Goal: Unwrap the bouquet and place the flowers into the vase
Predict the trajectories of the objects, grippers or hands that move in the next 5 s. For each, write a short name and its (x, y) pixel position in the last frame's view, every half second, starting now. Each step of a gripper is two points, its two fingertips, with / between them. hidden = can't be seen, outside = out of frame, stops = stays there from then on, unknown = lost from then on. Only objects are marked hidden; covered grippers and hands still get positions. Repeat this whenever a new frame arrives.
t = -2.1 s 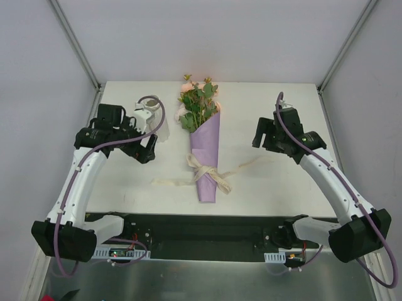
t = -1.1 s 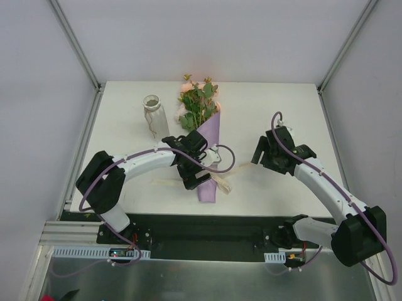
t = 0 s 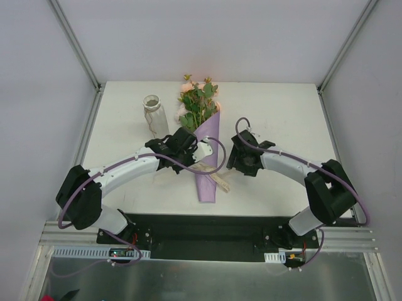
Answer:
cream ribbon: (209, 172) (209, 172) (209, 172) (209, 168) (209, 164) (209, 161) (207, 171) (213, 171) (217, 171) stops
purple and pink wrapping paper: (205, 157) (205, 157) (205, 157) (205, 157) (205, 157) (205, 157) (210, 158) (214, 159) (214, 159) (214, 157) (214, 155)
robot's left gripper: (183, 164)/(183, 165) (181, 166)/(182, 166) (181, 166)/(182, 166) (181, 165)/(181, 166) (169, 157)/(170, 158) (126, 145)/(127, 145) (101, 148)/(122, 158) (106, 145)/(128, 154) (114, 157)/(135, 164) stops
robot's right gripper: (230, 168)/(245, 173) (231, 162)/(244, 167) (235, 165)/(248, 169) (242, 167)/(245, 168) (254, 165)/(254, 166) (292, 152)/(292, 152) (303, 148)/(317, 161) (236, 161)/(260, 151) (202, 202)/(210, 181) (201, 201)/(207, 181) (202, 191)/(210, 174)

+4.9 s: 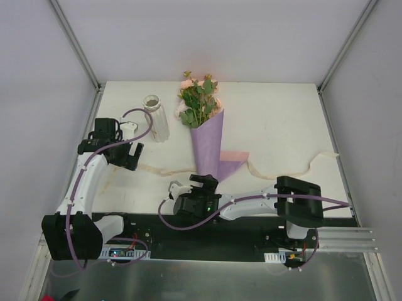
purple and pink wrapping paper: (214, 155) (210, 154) (210, 154) (210, 154) (211, 155) (218, 155) (227, 159) (235, 164) (235, 164) (235, 164) (231, 164)
robot's left gripper: (114, 158)/(135, 166) (114, 157)/(135, 166) (114, 157)/(135, 166) (114, 157)/(135, 166) (113, 157)/(134, 166) (113, 156)/(134, 166) (111, 149)/(132, 159) (111, 144)/(132, 155) (113, 148)/(134, 159) (111, 146)/(133, 157) (110, 141)/(132, 153)
robot's right gripper: (202, 192)/(209, 175) (209, 180)/(224, 166) (199, 197)/(210, 178) (202, 192)/(210, 173) (196, 184)/(206, 166) (207, 167)/(226, 155) (223, 173)/(248, 170) (265, 142)/(287, 153) (240, 153)/(254, 158) (240, 157)/(245, 159) (213, 148)/(213, 148)

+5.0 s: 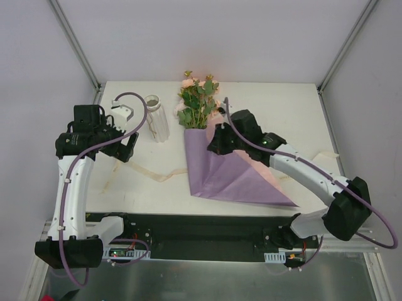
purple and pink wrapping paper: (231, 164) (220, 164) (212, 164) (210, 164) (210, 164) (210, 164) (210, 164) (210, 164) (210, 165) (209, 164) (209, 170)
robot's left gripper: (110, 141)/(132, 153) (89, 131)/(117, 141) (71, 128)/(102, 137) (117, 125)/(139, 141) (175, 134)/(185, 149) (187, 130)/(197, 142) (191, 140)/(195, 147) (194, 141)/(194, 142) (192, 141)/(192, 142) (181, 168)/(181, 169) (181, 177)/(177, 194)
robot's right gripper: (208, 148)/(208, 148) (161, 165)/(161, 164) (131, 173)/(147, 160) (198, 123)/(217, 118) (229, 145)/(248, 141) (234, 142)/(253, 139) (232, 141)/(250, 139) (232, 142)/(248, 140) (235, 125)/(252, 124) (234, 116)/(248, 117) (203, 178)/(215, 172)

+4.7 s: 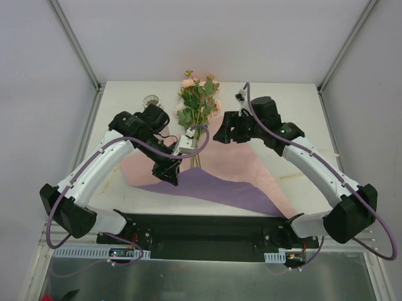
purple and pink wrapping paper: (209, 168) (208, 172) (205, 192) (204, 196) (204, 198) (204, 198) (204, 198) (205, 198) (210, 201) stops
peach rose stem with two blooms: (202, 129) (202, 129) (202, 129) (202, 129) (202, 129) (202, 129) (202, 129) (200, 127) (205, 120) (203, 136) (175, 80)
robot's left gripper: (180, 179)/(179, 183) (181, 170)/(178, 189) (167, 147)/(173, 165) (125, 132)/(144, 139) (111, 140)/(130, 142) (112, 145)/(131, 146) (110, 145)/(130, 147) (108, 145)/(128, 149) (108, 146)/(128, 150) stops
robot's right gripper: (213, 138)/(227, 136) (204, 203)/(215, 193) (215, 203)/(227, 191) (190, 127)/(197, 124) (190, 133)/(200, 131) (190, 132)/(198, 130) (193, 126)/(198, 126) (195, 129)/(196, 129) (199, 124)/(199, 124) (202, 135)/(202, 135) (180, 82)/(180, 82)

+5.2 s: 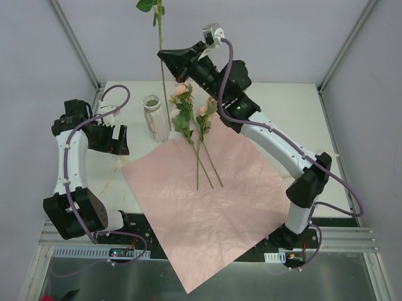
peach rose stem with two blooms: (159, 44) (142, 21) (144, 21) (141, 42) (138, 63) (145, 65) (149, 65) stops
peach rose stem with bud: (196, 130) (196, 130) (196, 130) (196, 130) (196, 130) (196, 130) (196, 130) (197, 130) (198, 130) (198, 119) (195, 86)
short peach rose stem: (204, 143) (204, 143) (204, 143) (204, 143) (204, 143) (204, 143) (204, 143) (204, 143) (205, 142) (206, 133) (204, 105)
robot's right gripper: (160, 52)/(160, 52) (142, 35)/(142, 35) (145, 38)/(145, 38) (145, 63)/(145, 63) (141, 91)/(146, 86) (150, 102)/(167, 86) (196, 126)/(212, 118) (200, 141)/(208, 137) (204, 144)/(207, 142) (206, 136)/(206, 136) (204, 111)/(205, 111)

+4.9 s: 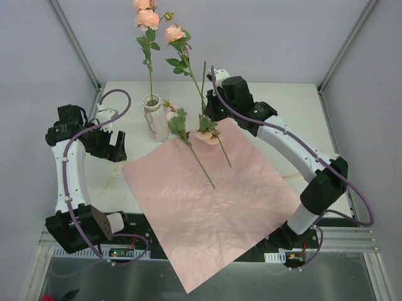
peach rose stem with two blooms: (150, 65) (141, 66) stops
peach rose stem with bud: (196, 88) (187, 73) (208, 120) (223, 154) (203, 154) (205, 154) (205, 154) (206, 152) (209, 111) (183, 41) (176, 19)
short peach rose stem: (205, 107) (196, 94) (221, 138) (232, 173) (208, 174) (208, 174) (208, 174) (210, 172) stops
robot's right gripper: (205, 112)/(206, 112) (193, 99)/(193, 99) (217, 139)/(217, 139) (228, 160)/(228, 160) (212, 159)/(225, 155) (193, 140)/(204, 136) (201, 145)/(211, 142) (207, 140)/(208, 140) (206, 107)/(207, 107) (176, 52)/(176, 52) (165, 11)/(166, 11)

